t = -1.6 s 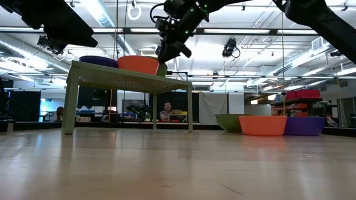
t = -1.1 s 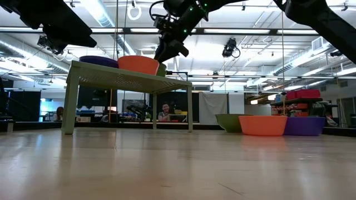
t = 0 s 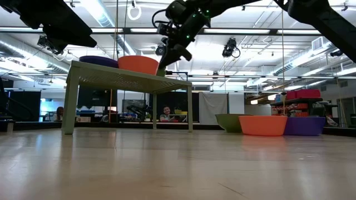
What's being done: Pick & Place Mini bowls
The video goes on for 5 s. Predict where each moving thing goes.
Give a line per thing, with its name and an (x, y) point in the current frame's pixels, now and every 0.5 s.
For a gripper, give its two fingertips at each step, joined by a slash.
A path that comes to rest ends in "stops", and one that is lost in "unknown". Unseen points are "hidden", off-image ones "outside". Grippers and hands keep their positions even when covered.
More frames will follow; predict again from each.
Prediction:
orange bowl: (263, 126) (263, 126) (263, 126) (263, 126) (263, 126) (263, 126) (263, 126) (260, 126) (246, 112) (201, 47) (166, 11)
robot's right gripper: (158, 67)/(158, 67) (162, 52)/(162, 52) (160, 64)/(160, 64) (180, 35)/(180, 35) (242, 70)/(242, 70) (260, 110)/(256, 111) (259, 114)/(256, 113) (259, 118)/(257, 118) (260, 118)/(259, 118) (240, 52)/(240, 52) (162, 3)/(162, 3)

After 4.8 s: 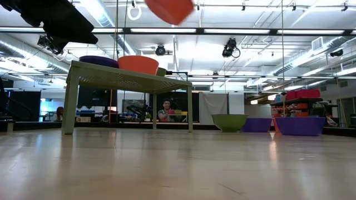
orange bowl: (170, 6) (160, 23) (150, 41) (142, 55) (142, 59) (142, 64) stops
purple bowl: (300, 126) (300, 126) (300, 126) (300, 126) (300, 126) (300, 126) (300, 126) (300, 126) (300, 126) (299, 126) (260, 119)
robot's left gripper: (96, 40)/(92, 29) (97, 39)/(92, 28) (97, 40)/(92, 28) (97, 40)/(92, 28) (97, 40)/(92, 28) (96, 40)/(91, 28) (95, 40)/(89, 28) (95, 40)/(89, 28) (95, 40)/(89, 28) (95, 40)/(89, 28) (104, 34)/(96, 22)
robot's right gripper: outside (148, 34)/(148, 34) (149, 44)/(148, 44) (150, 48)/(150, 48) (149, 49)/(148, 48) (164, 44)/(160, 43) (253, 70)/(250, 71) (288, 110)/(288, 110) (283, 119)/(286, 117) (285, 120)/(286, 119) (280, 114)/(280, 114)

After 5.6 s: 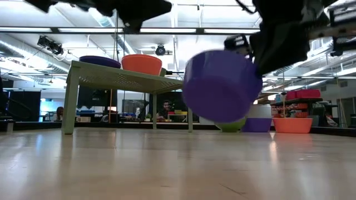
purple bowl: (222, 86) (207, 83) (206, 88) (188, 81) (153, 62) (118, 42) (99, 40) (99, 53) (98, 54) (98, 56) (97, 63)
robot's left gripper: (169, 7)/outside (198, 48)/(187, 36) (189, 67)/(185, 64) (178, 65)/(178, 64) (141, 11)/(141, 10) outside (104, 32)/(104, 32) (104, 46)/(104, 46) (104, 48)/(105, 47) (107, 43)/(109, 41) (106, 43)/(106, 43)
robot's right gripper: (259, 71)/(259, 71) (244, 72)/(244, 72) (243, 72)/(243, 72) (233, 58)/(228, 58) (249, 56)/(238, 58) (243, 57)/(232, 59) (240, 55)/(230, 56) (241, 55)/(230, 57) (241, 56)/(230, 58) (242, 58)/(231, 59) (244, 59)/(232, 61)

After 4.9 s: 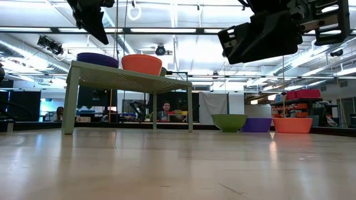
green bowl: (229, 123) (229, 123) (229, 123) (229, 123) (229, 123) (229, 123) (229, 123) (229, 123) (231, 122) (217, 85) (173, 48)
robot's left gripper: (106, 43)/(106, 43) (109, 37)/(109, 37) (106, 17)/(106, 17) (98, 24)/(98, 23) stops
robot's right gripper: (243, 58)/(232, 59) (227, 99)/(225, 98) (228, 103)/(229, 103) (227, 112)/(227, 110) (224, 115)/(224, 114) (227, 117)/(227, 115) (227, 117)/(227, 116) (228, 117)/(228, 116) (231, 118)/(231, 118) (223, 87)/(223, 87) (176, 30)/(176, 30)

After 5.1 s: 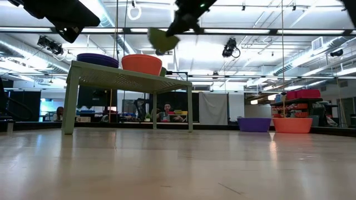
green bowl: (162, 41) (151, 59) (152, 64) stops
robot's left gripper: (98, 23)/(98, 21) (98, 23)/(98, 21) (98, 23)/(98, 21) (98, 22)/(98, 21) (98, 22)/(97, 21) (98, 23)/(97, 21) (98, 23)/(98, 21) (96, 22)/(95, 21) (97, 39)/(96, 38) stops
robot's right gripper: (167, 34)/(167, 34) (155, 54)/(154, 54) (155, 57)/(155, 57) (154, 59)/(154, 57) (152, 55)/(151, 51) (162, 58)/(162, 58) (161, 57)/(161, 57) (201, 55)/(201, 55) (258, 98)/(258, 98) (274, 113)/(278, 111) (271, 111)/(274, 110)

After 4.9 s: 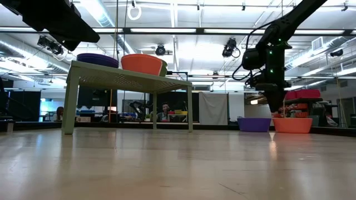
orange bowl: (293, 125) (293, 125) (293, 125) (292, 125) (289, 125) (286, 125) (283, 126) (275, 126) stops
robot's right gripper: (273, 113)/(276, 111) (246, 100)/(249, 100) (269, 117)/(271, 115) (273, 119)/(280, 114) (282, 129)/(287, 125) (279, 128)/(281, 125) (277, 129)/(278, 127) (258, 117)/(259, 116) (257, 116)/(260, 115) (265, 122)/(267, 120) (266, 121)/(266, 121)

